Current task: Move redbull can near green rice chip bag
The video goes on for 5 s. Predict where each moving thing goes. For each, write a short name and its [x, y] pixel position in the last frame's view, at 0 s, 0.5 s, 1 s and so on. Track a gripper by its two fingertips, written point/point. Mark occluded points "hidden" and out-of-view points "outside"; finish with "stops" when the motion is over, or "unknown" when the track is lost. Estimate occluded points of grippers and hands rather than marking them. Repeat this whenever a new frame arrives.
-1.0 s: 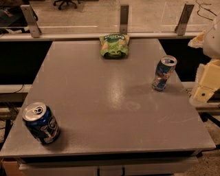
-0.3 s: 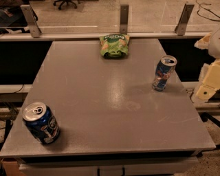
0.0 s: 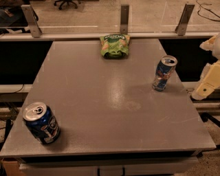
Red Bull can: [164, 73] [164, 73] [163, 74] [162, 74] [160, 75] [164, 70] [167, 65] [168, 59] [164, 49] [153, 41] [144, 41]
white robot gripper with yellow fingers: [195, 97]/[201, 46] [184, 93]/[193, 49] [172, 89]/[181, 55] [160, 86]/[167, 61] [148, 83]/[154, 67] [152, 75]/[156, 62] [156, 68]/[159, 57] [157, 60]/[160, 51] [154, 50]/[157, 42] [144, 41]/[147, 34] [135, 40]/[138, 34]

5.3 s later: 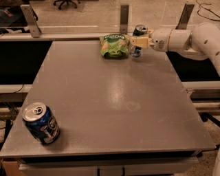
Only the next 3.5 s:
Red Bull can: [138, 41] [136, 44] [135, 45] stops
white robot gripper with yellow fingers: [130, 40]/[132, 35] [127, 43]/[130, 37] [125, 47]/[130, 35] [125, 51]/[131, 33] [130, 51]/[137, 31] [147, 48]/[162, 27] [169, 46]/[191, 19] [186, 43]/[212, 13]

